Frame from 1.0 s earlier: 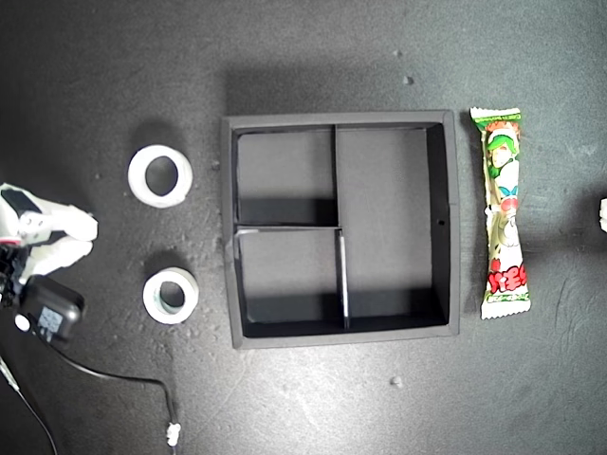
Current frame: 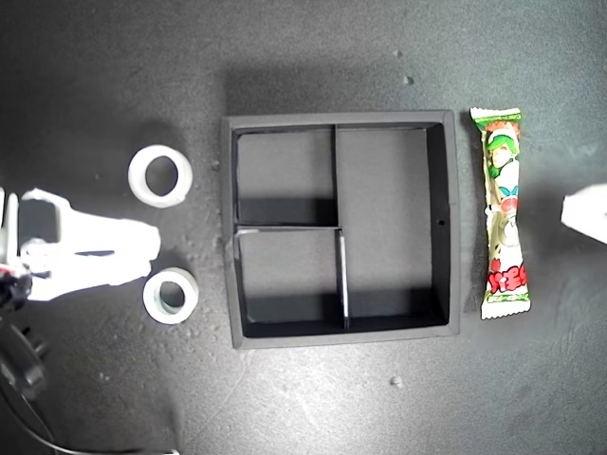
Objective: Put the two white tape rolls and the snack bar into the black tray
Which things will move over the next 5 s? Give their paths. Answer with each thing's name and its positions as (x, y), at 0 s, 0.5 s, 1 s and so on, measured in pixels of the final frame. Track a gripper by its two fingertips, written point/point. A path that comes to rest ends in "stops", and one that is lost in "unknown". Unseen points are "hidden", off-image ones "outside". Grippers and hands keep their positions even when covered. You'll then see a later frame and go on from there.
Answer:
white tape roll: (160, 176) (160, 176) (160, 176) (158, 177) (149, 171) (249, 170) (284, 174) (300, 176) (303, 175) stops
colorful wrapped snack bar: (503, 212) (503, 212) (503, 212) (503, 212) (503, 212) (503, 212) (503, 212) (509, 218) (519, 226) (506, 227) (460, 230)
robot's left gripper: (156, 256)/(160, 248) (167, 228)/(176, 208) (149, 215)/(155, 199) (151, 211)/(157, 194) (154, 194)/(155, 192) (249, 199)/(250, 196) (280, 207)/(281, 205) (279, 209)/(290, 189) (162, 320)/(170, 305) (154, 336)/(161, 323) (161, 334)/(168, 322)
robot's right gripper: (560, 214)/(560, 214) (559, 206)/(559, 206) (570, 257)/(573, 236) (575, 265)/(580, 236) (579, 191)/(584, 162) (580, 238)/(581, 213) (529, 239)/(494, 216) (528, 235)/(495, 213) (530, 224)/(528, 222) (466, 233)/(466, 230) (451, 229)/(451, 225)

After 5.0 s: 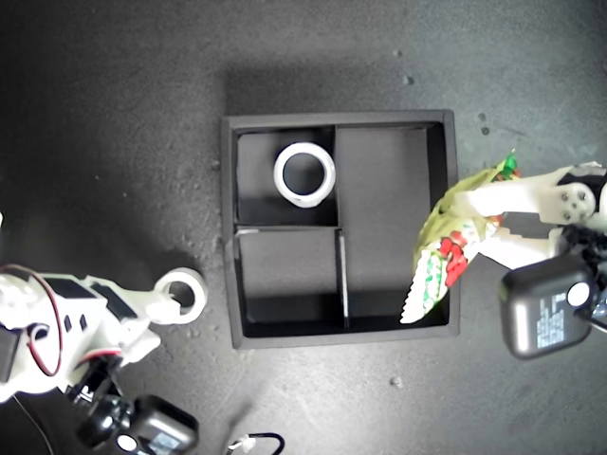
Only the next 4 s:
white tape roll: (180, 296) (180, 296) (180, 294) (179, 299) (230, 310) (279, 303) (300, 299) stops
colorful wrapped snack bar: (460, 230) (462, 227) (472, 249) (437, 227) (406, 209) stops
robot's left gripper: (161, 334)/(168, 322) (182, 332)/(189, 319) (175, 324)/(182, 311) (179, 314)/(181, 310) (222, 336)/(224, 333) (275, 313)/(276, 310) (263, 333)/(277, 315) (127, 253)/(127, 252) (106, 244)/(106, 244)
robot's right gripper: (451, 229)/(451, 225) (454, 225)/(454, 222) (464, 267)/(463, 266) (419, 213)/(418, 212) (418, 204)/(407, 200) (438, 234)/(409, 224) (477, 220)/(457, 192) (575, 204)/(575, 204) (588, 215)/(588, 215)

